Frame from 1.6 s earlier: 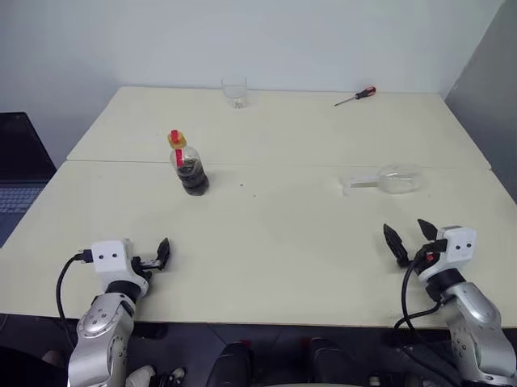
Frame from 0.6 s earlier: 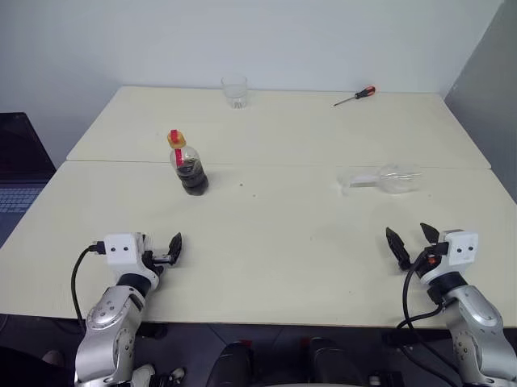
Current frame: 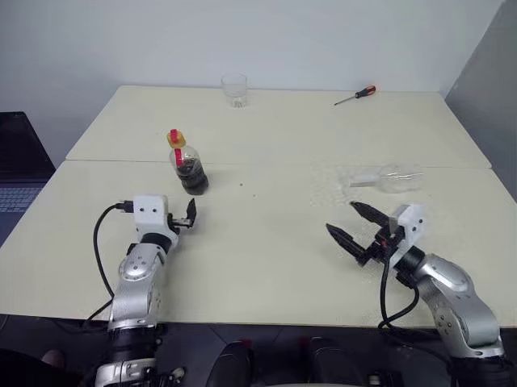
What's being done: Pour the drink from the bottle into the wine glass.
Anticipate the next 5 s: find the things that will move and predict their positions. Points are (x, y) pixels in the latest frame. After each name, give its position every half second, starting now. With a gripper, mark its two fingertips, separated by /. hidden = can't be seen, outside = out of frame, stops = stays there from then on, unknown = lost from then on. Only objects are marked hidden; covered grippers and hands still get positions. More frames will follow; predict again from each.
plastic bottle of dark drink: (188, 167) (189, 166) (189, 166) (189, 165) (189, 165) (189, 164) (190, 164) (190, 164) (192, 162) (198, 161) (214, 165)
yellow bottle cap with red tape: (176, 138) (176, 137) (177, 136) (177, 135) (177, 134) (177, 134) (177, 134) (177, 134) (181, 133) (189, 132) (206, 137)
left gripper: (160, 199)/(194, 198) (166, 188)/(201, 188) (173, 178)/(207, 178) (178, 168)/(212, 168) (178, 160)/(212, 159) (177, 158)/(212, 156) (177, 157)/(211, 155) (178, 158)/(212, 156) (181, 155)/(213, 154) (189, 152)/(212, 151) (206, 155)/(228, 158)
right gripper: (326, 224)/(350, 202) (317, 222)/(340, 198) (308, 220)/(330, 194) (301, 217)/(321, 191) (299, 215)/(319, 190) (299, 214)/(319, 189) (300, 211)/(320, 187) (300, 209)/(321, 184) (301, 208)/(322, 184) (301, 206)/(323, 183) (295, 200)/(316, 174)

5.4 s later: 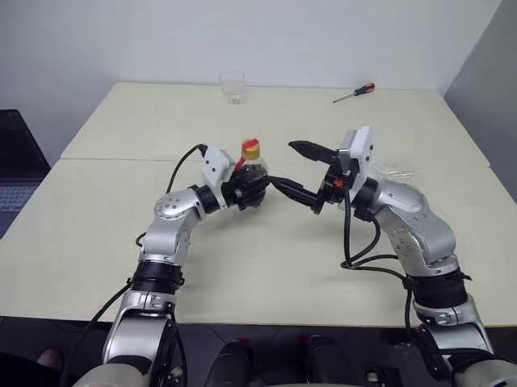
plastic bottle of dark drink: (252, 177) (263, 184) (268, 188) (272, 192) (270, 205) (267, 224) (264, 239) (263, 223) (264, 181) (263, 178) (263, 177)
yellow bottle cap with red tape: (250, 148) (263, 151) (269, 155) (274, 159) (272, 172) (267, 191) (262, 206) (257, 189) (256, 148) stops
left gripper: (252, 167)/(271, 180) (268, 174)/(284, 187) (274, 176)/(289, 190) (279, 179)/(293, 193) (281, 190)/(294, 206) (283, 209)/(294, 226) (284, 223)/(293, 241) (280, 206)/(292, 223) (268, 165)/(287, 178) (266, 163)/(284, 175) (266, 162)/(285, 174)
right gripper: (268, 177)/(288, 143) (259, 169)/(277, 139) (254, 163)/(268, 140) (253, 155)/(261, 142) (251, 171)/(254, 157) (247, 198)/(244, 180) (243, 220)/(236, 198) (252, 208)/(246, 164) (250, 154)/(268, 120) (231, 143)/(258, 112) (234, 145)/(255, 121)

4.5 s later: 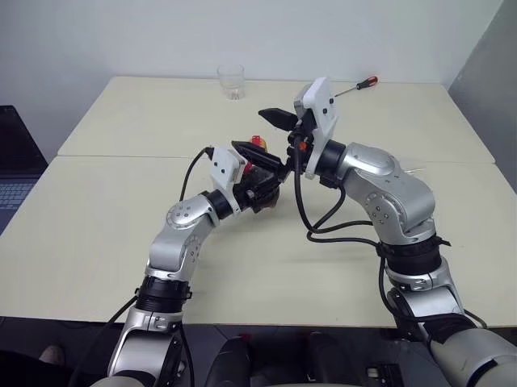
right gripper: (231, 143)/(258, 112) (234, 145)/(255, 121) (237, 148)/(251, 130) (238, 149)/(249, 135) (239, 151)/(250, 134) (239, 150)/(259, 124) (224, 134)/(250, 108) (226, 139)/(252, 113) (229, 141)/(252, 117) (233, 140)/(249, 121) (236, 140)/(246, 126)

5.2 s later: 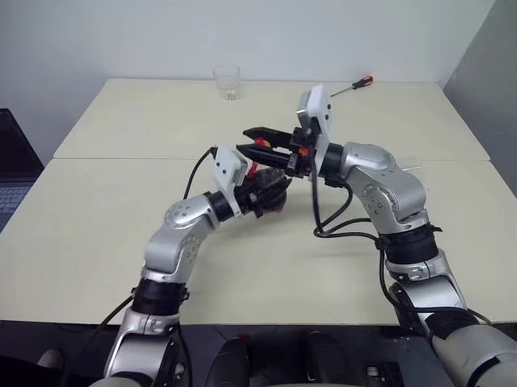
plastic bottle of dark drink: (267, 181) (265, 200) (263, 218) (262, 217) (260, 196) (259, 183) stops
yellow bottle cap with red tape: (262, 147) (262, 165) (262, 182) (260, 180) (258, 160) (256, 148) stops
left gripper: (274, 165)/(292, 179) (277, 183)/(292, 199) (279, 202)/(291, 219) (277, 200)/(289, 217) (269, 179)/(285, 194) (264, 167)/(282, 180) stops
right gripper: (236, 147)/(242, 132) (246, 179)/(245, 151) (256, 211)/(248, 169) (256, 202)/(253, 162) (241, 164)/(256, 133) (234, 144)/(260, 117) (240, 148)/(265, 119) (260, 152)/(284, 125) (284, 154)/(309, 129) (261, 161)/(285, 134) (238, 156)/(264, 130)

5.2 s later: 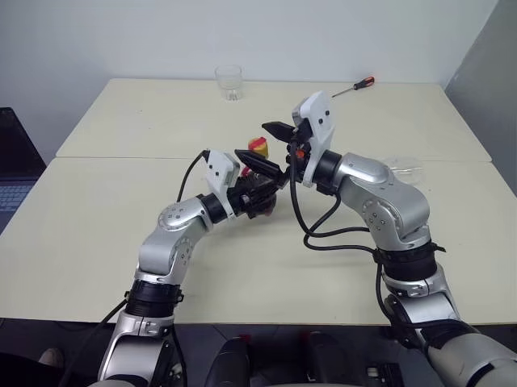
plastic bottle of dark drink: (259, 182) (261, 183) (262, 184) (262, 183) (262, 183) (262, 183) (262, 183) (261, 186) (259, 193) (257, 200) (256, 203)
yellow bottle cap with red tape: (258, 147) (259, 146) (260, 147) (260, 147) (259, 148) (259, 148) (259, 148) (269, 147) (292, 145) (316, 142) (357, 220)
left gripper: (265, 167)/(283, 181) (266, 167)/(284, 181) (267, 168)/(285, 181) (267, 167)/(285, 181) (267, 167)/(284, 181) (267, 167)/(284, 181) (267, 167)/(284, 181) (266, 170)/(284, 184) (265, 177)/(282, 191) (264, 185)/(281, 198) (264, 188)/(281, 202)
right gripper: (234, 151)/(262, 125) (242, 147)/(270, 122) (250, 152)/(277, 126) (262, 154)/(288, 128) (276, 160)/(301, 134) (266, 160)/(288, 134) (249, 154)/(270, 129) (255, 149)/(274, 129) (280, 146)/(295, 130) (306, 143)/(316, 131) (345, 217)/(360, 210)

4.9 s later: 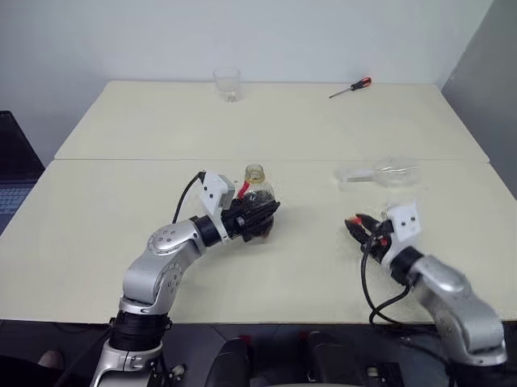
plastic bottle of dark drink: (256, 204) (257, 200) (237, 196) (187, 179) (137, 162) (136, 164) (135, 168) (138, 169) (139, 169) (135, 171) (133, 172)
yellow bottle cap with red tape: (355, 223) (363, 208) (364, 199) (364, 199) (364, 199) (364, 199) hidden hidden hidden (364, 199) (364, 199)
left gripper: (263, 189)/(280, 202) (265, 184)/(282, 199) (238, 181)/(258, 191) (182, 166)/(205, 171) (126, 152)/(151, 151) (122, 152)/(152, 151) (117, 158)/(155, 156) (128, 187)/(168, 188) (192, 201)/(225, 217) (235, 195)/(263, 220) (236, 199)/(263, 223)
right gripper: (345, 220)/(356, 214) (346, 207)/(375, 197) (317, 200)/(345, 174) (280, 204)/(304, 173) (243, 209)/(262, 173) (241, 201)/(262, 167) (250, 197)/(272, 167) (280, 203)/(304, 177) (323, 189)/(354, 172) (362, 171)/(397, 167) (361, 166)/(394, 167)

